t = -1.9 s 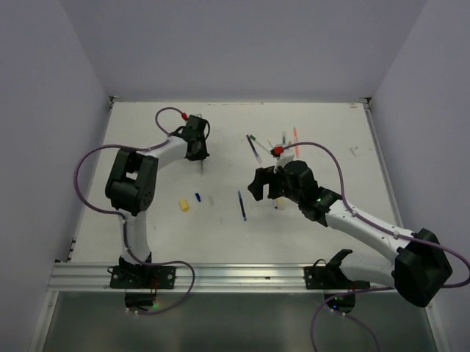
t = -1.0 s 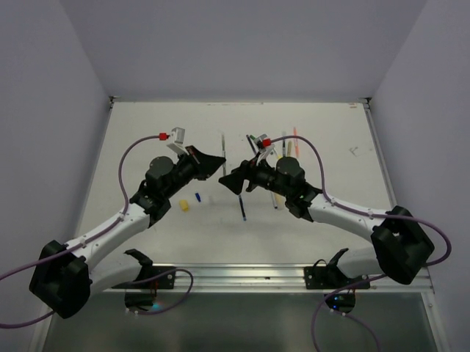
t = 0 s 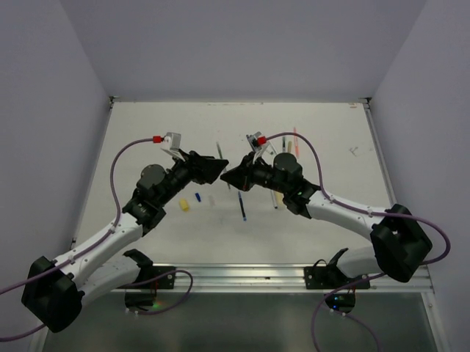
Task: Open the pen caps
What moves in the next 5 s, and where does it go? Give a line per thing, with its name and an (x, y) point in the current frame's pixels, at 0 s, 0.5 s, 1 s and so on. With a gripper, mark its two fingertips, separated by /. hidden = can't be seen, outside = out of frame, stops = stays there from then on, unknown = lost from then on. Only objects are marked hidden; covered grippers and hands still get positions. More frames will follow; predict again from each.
gray pen: (223, 166) (223, 174) (223, 176) (225, 179) (230, 189) (234, 197) (238, 200) (252, 201) (260, 201) stops
clear pen cap: (218, 147) hidden hidden hidden hidden hidden hidden hidden (223, 194) stops
blue pen: (242, 205) (242, 205) (242, 205) (242, 205) (242, 205) (242, 205) (244, 205) (252, 203) hidden (268, 197) (269, 197)
robot's left gripper: (214, 157)/(227, 160) (213, 152)/(223, 155) (218, 154)/(223, 155) (220, 154)/(220, 154) (194, 129)/(195, 129) (202, 136)/(203, 136) (212, 177)/(213, 177) (219, 192)/(221, 192) (216, 197)/(219, 196) (212, 193)/(221, 192) (195, 179)/(219, 175)
robot's right gripper: (221, 176)/(222, 175) (222, 184)/(223, 183) (222, 187)/(223, 186) (225, 187)/(225, 186) (236, 202)/(237, 201) (234, 209)/(236, 208) (237, 210)/(239, 210) (249, 206)/(250, 206) (257, 205)/(260, 204) (247, 193)/(265, 189) (257, 167)/(270, 165)

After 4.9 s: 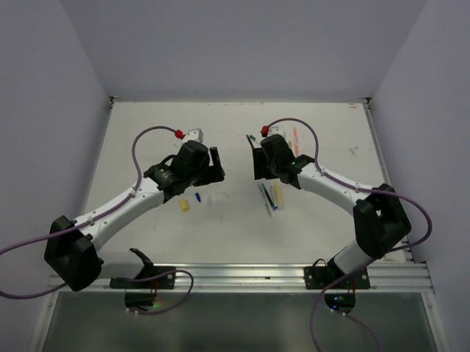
dark purple pen: (253, 148) (253, 148) (249, 149) (230, 172) (232, 181) (236, 190) (239, 197) (239, 200) (239, 203) (235, 197) (228, 185)
clear pen cap: hidden hidden hidden hidden hidden hidden hidden hidden hidden (247, 192) (236, 173)
robot's left gripper: (201, 177)/(223, 173) (184, 182)/(209, 178) (183, 184)/(208, 180) (186, 178)/(211, 178) (205, 161)/(222, 182) (219, 178)/(224, 200) (226, 195)/(227, 212) (230, 202)/(231, 211) (233, 207)/(233, 208) (228, 201)/(229, 201) (226, 193)/(227, 193)
robot's right gripper: (256, 172)/(271, 170) (254, 163)/(264, 161) (251, 159)/(254, 158) (236, 180)/(236, 180) (242, 183)/(242, 182) (249, 192)/(249, 191) (250, 196)/(250, 195) (251, 198)/(251, 198) (251, 201)/(250, 200) (249, 186)/(255, 172) (240, 179)/(252, 172)

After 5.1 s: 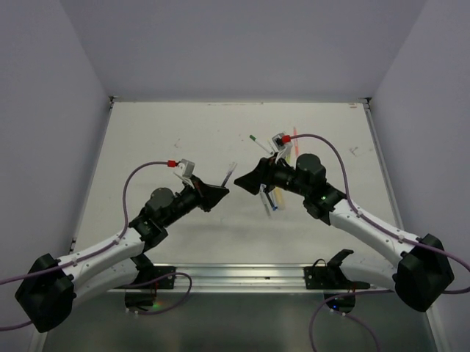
dark purple pen: (225, 181) (228, 177) (229, 178) (233, 190) (234, 202) (233, 200) (232, 201) (248, 216) (255, 207) (261, 206) (263, 205)
clear pen cap: (233, 167) (235, 163) (233, 163) (232, 172) hidden hidden hidden (192, 155) hidden (230, 189) (231, 194)
robot's left gripper: (227, 189)/(228, 189) (231, 185)/(231, 185) (227, 183)/(232, 186) (220, 175)/(234, 184) (230, 173)/(239, 179) (236, 179)/(237, 180) (225, 169)/(226, 170) (186, 139)/(187, 139) (222, 170)/(222, 170) (234, 184)/(235, 184) (233, 191)/(234, 190)
robot's right gripper: (235, 180)/(246, 175) (223, 178)/(229, 176) (223, 180)/(224, 179) (228, 191)/(229, 190) (229, 205)/(230, 203) (228, 203)/(229, 202) (225, 197)/(225, 196) (244, 220)/(245, 220) (249, 202)/(250, 201) (258, 202)/(260, 201) (259, 201)/(261, 200)

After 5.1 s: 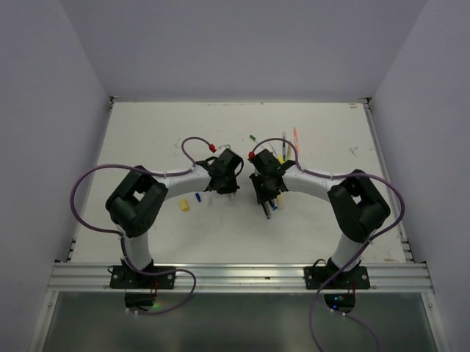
clear pen cap: (225, 195) (222, 197) (219, 198) (214, 204) stops
clear pen cap: (231, 194) (228, 195) (226, 196) (222, 197) stops
white marker with green tip: (261, 144) (261, 144) (261, 144) (261, 144) (261, 144) (257, 147) (252, 152) (242, 170) (230, 178) (225, 179) (224, 181)
green cap: (253, 137) (253, 137) (253, 137) (253, 137) (253, 137) (250, 140) (246, 144) (235, 159) (223, 165) (218, 164) hidden
robot's left gripper: (233, 191)/(234, 190) (227, 191)/(229, 191) (226, 191)/(229, 191) (215, 195)/(228, 193) (203, 176)/(227, 172) (189, 183)/(213, 181) (193, 179)/(216, 178) (199, 175)/(220, 174) (213, 169)/(228, 170) (217, 166)/(227, 166) (220, 163)/(224, 164)
robot's right gripper: (259, 201)/(262, 200) (256, 199)/(266, 196) (253, 185)/(265, 182) (259, 167)/(275, 163) (259, 150)/(269, 146) (256, 147)/(264, 143) (254, 157)/(254, 157) (243, 175)/(244, 174) (232, 183)/(233, 182) (227, 183)/(227, 182) (226, 186)/(226, 185)

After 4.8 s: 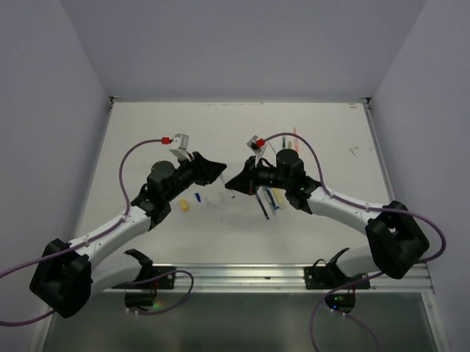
white marker with green tip: (225, 180) (223, 181) (223, 181) (222, 183) (226, 190) (241, 210) (252, 205) (257, 203) stops
green cap: hidden hidden hidden hidden hidden (186, 135) hidden hidden (226, 196) stops
robot's left gripper: (219, 164)/(225, 164) (223, 163)/(223, 163) (222, 163)/(223, 163) (219, 164)/(219, 164) (219, 165)/(220, 165) (173, 119)/(173, 119) (208, 131)/(209, 131) (225, 183)/(226, 183) (227, 196)/(228, 196) stops
robot's right gripper: (226, 184)/(226, 184) (224, 187)/(226, 184) (218, 191)/(222, 185) (217, 192)/(218, 191) (222, 195)/(223, 193) (238, 221)/(239, 220) (250, 209)/(252, 208) (254, 209)/(256, 208) (256, 207)/(264, 204) (255, 202)/(269, 198) (258, 200)/(273, 195)

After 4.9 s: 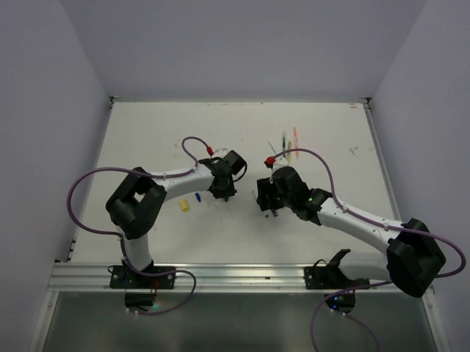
white marker with yellow cap: (275, 151) (275, 151) (275, 151) (274, 152) hidden hidden hidden (262, 163) (242, 169) (232, 176) (231, 179)
robot's left gripper: (224, 196)/(229, 195) (215, 179)/(236, 174) (187, 177)/(212, 173) (185, 178)/(210, 175) (185, 178)/(210, 175) (186, 177)/(211, 175) (185, 179)/(210, 176) (184, 179)/(209, 176) (192, 174)/(215, 171) (209, 165)/(228, 164) (216, 166)/(229, 164)
robot's right gripper: (258, 200)/(272, 196) (268, 171)/(284, 170) (272, 154)/(283, 152) (260, 147)/(273, 144) (252, 164)/(262, 158) (259, 177)/(271, 174) (265, 175)/(275, 175) (263, 167)/(265, 167) (241, 172)/(243, 172) (230, 178)/(232, 177) (228, 181)/(230, 179)

